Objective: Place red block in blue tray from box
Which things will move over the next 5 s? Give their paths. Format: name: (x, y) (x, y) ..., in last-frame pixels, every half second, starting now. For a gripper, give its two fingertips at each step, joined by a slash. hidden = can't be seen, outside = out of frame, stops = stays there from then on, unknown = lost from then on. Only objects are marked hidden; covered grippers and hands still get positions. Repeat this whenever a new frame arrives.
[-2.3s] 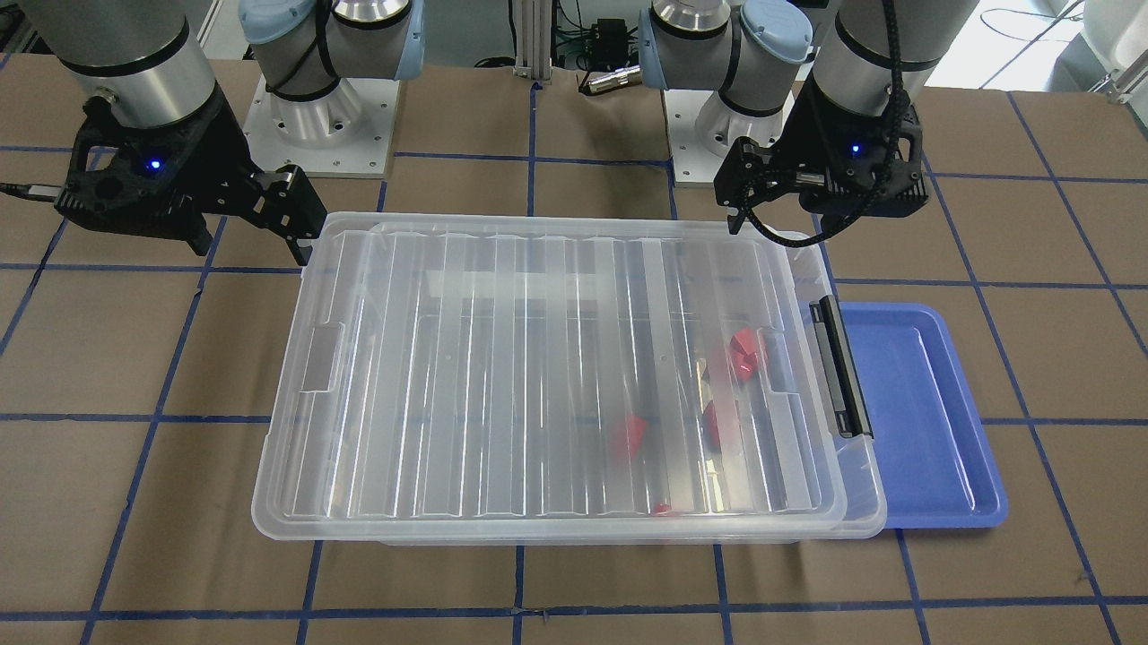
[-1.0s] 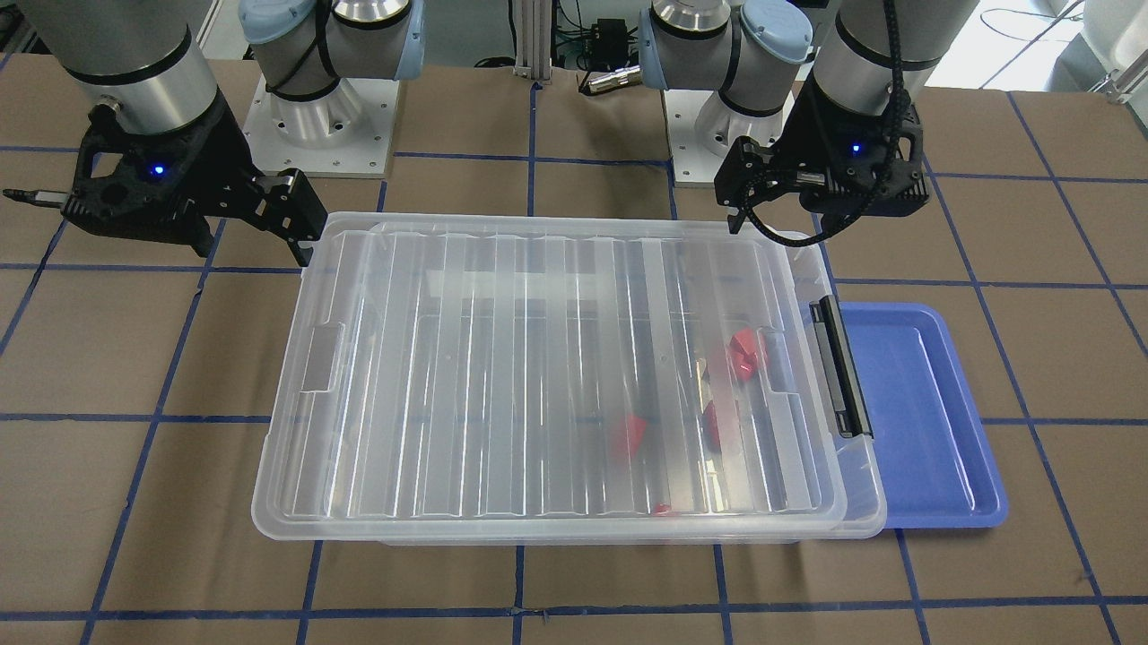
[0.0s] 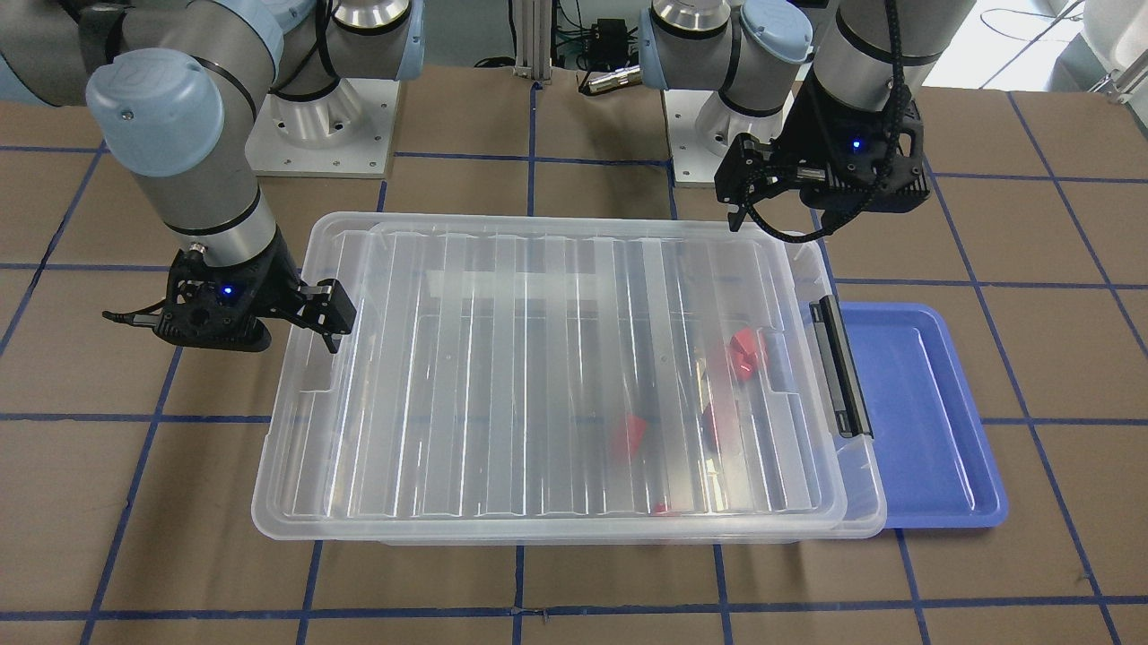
clear plastic box lid: (553, 369) (500, 368) (447, 368) (399, 365) (369, 361) (360, 359) stops
robot's left gripper: (819, 230)/(735, 226) (815, 226)/(731, 222) (815, 225)/(732, 222) (812, 231)/(729, 228) (818, 254)/(738, 253) (796, 322)/(721, 322) (764, 367)/(693, 364) (754, 387)/(686, 382) (744, 398)/(680, 395) (745, 405)/(682, 405) (742, 417)/(696, 418)
robot's right gripper: (328, 346)/(248, 340) (297, 347)/(215, 338) (221, 347)/(134, 333) (162, 344)/(74, 326) (126, 335)/(36, 313) (113, 332)/(23, 309) (137, 316)/(40, 298) (250, 265)/(153, 258) (276, 250)/(183, 243) stops

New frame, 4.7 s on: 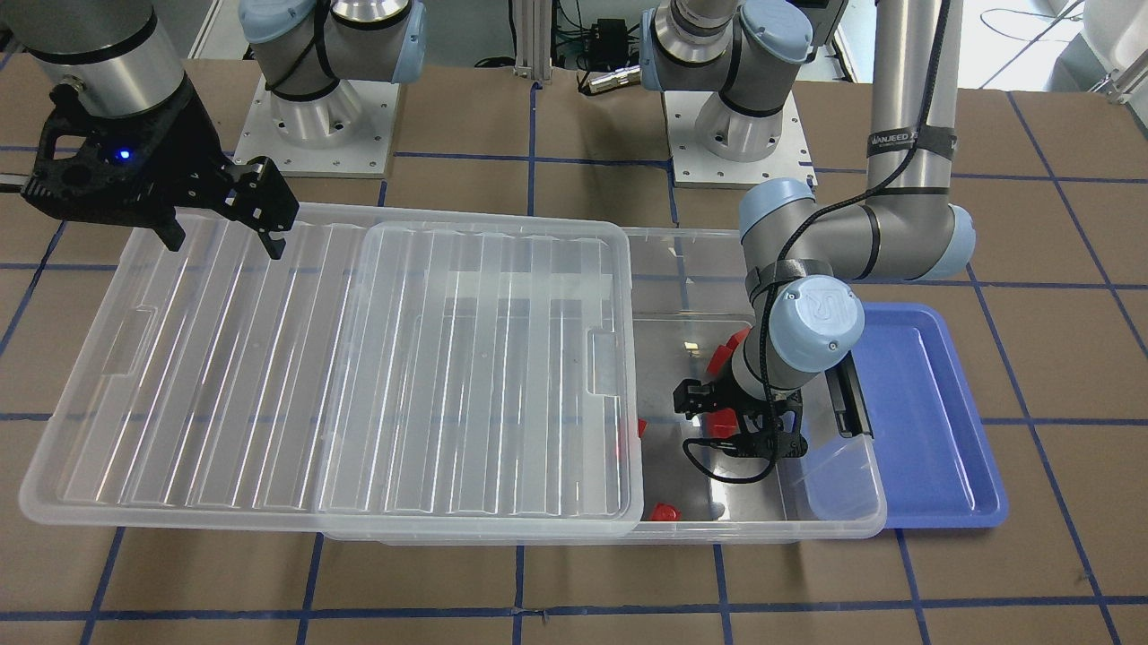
red block: (721, 423) (726, 422) (731, 421) (808, 401) (891, 381) (903, 387) (914, 394) (897, 397) (884, 400) stops
robot's left gripper: (748, 412)/(687, 412) (733, 419)/(705, 420) (739, 419)/(714, 420) (780, 385)/(752, 385) (915, 372)/(884, 370) (967, 379)/(941, 376) (922, 390)/(898, 388) (961, 370)/(896, 365) (958, 304)/(872, 297) (847, 235)/(753, 235) (817, 250)/(728, 252)
robot's right gripper: (276, 252)/(184, 245) (277, 253)/(185, 245) (278, 251)/(186, 244) (279, 252)/(187, 245) (278, 253)/(187, 246) (276, 253)/(184, 246) (272, 254)/(179, 247) (184, 266)/(91, 254) (58, 266)/outside (69, 293)/outside (83, 315)/(1, 310)

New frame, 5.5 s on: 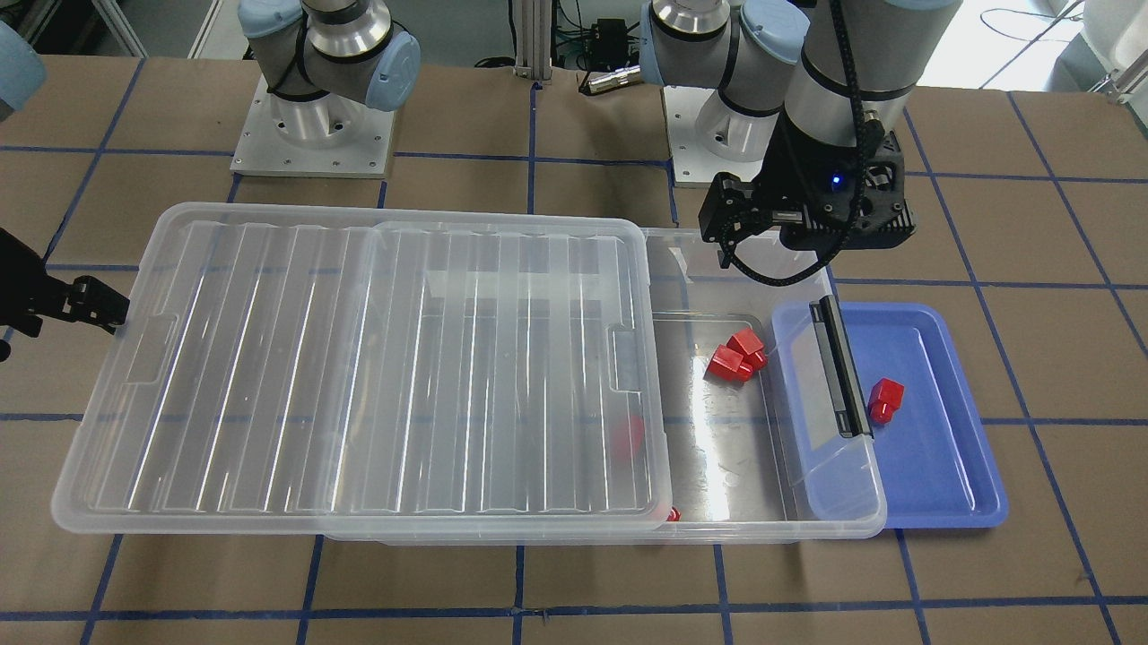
clear plastic box lid: (382, 364) (439, 366) (492, 369) (498, 368) (505, 367) (521, 367) (536, 368) (551, 369) stops
robot's left gripper: (815, 259)/(726, 262) (814, 259)/(725, 262) (823, 252)/(732, 255) (844, 273)/(759, 280) (885, 285)/(804, 299) (862, 267)/(777, 280) (838, 251)/(751, 260) (833, 256)/(747, 263) (827, 254)/(739, 256) (825, 269)/(737, 265) (808, 260)/(721, 255)
robot's right gripper: (120, 330)/(39, 329) (178, 338)/(98, 338) (233, 337)/(151, 338) (241, 333)/(159, 334) (222, 335)/(137, 335) (243, 334)/(161, 337) (283, 335)/(202, 339) (288, 336)/(206, 341) (266, 309)/(176, 312) (300, 272)/(206, 269) (305, 270)/(212, 267)

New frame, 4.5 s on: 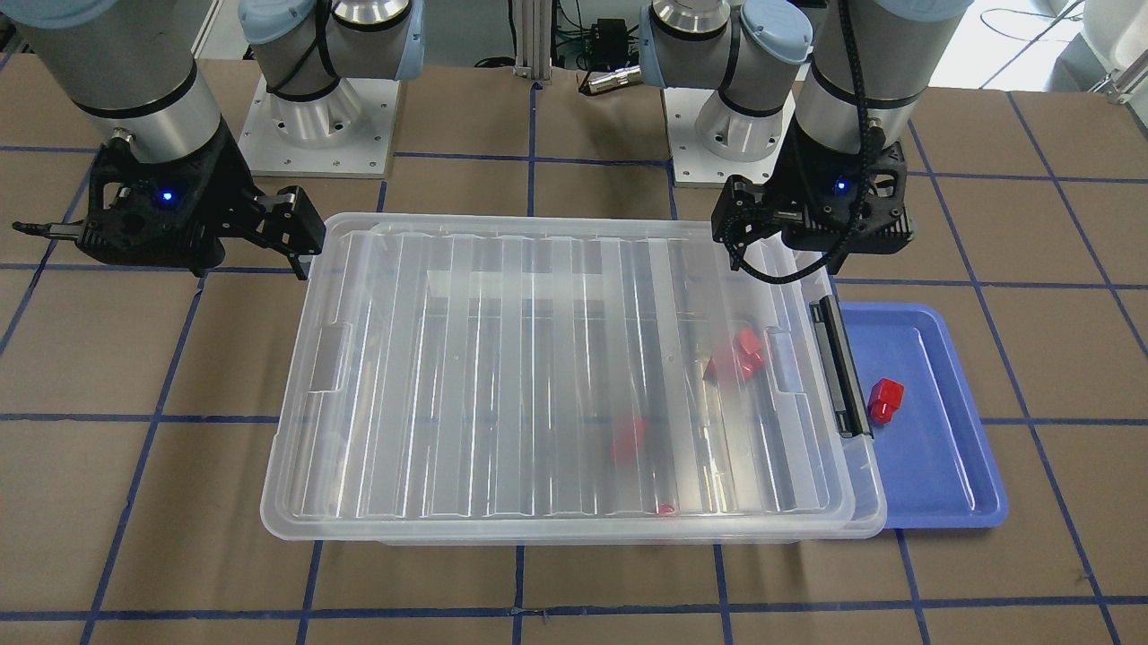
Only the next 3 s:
robot's left gripper: (825, 268)/(736, 265) (805, 258)/(718, 253) (781, 238)/(694, 231) (784, 218)/(697, 212) (780, 217)/(695, 211) (769, 226)/(686, 222) (766, 231)/(683, 227)

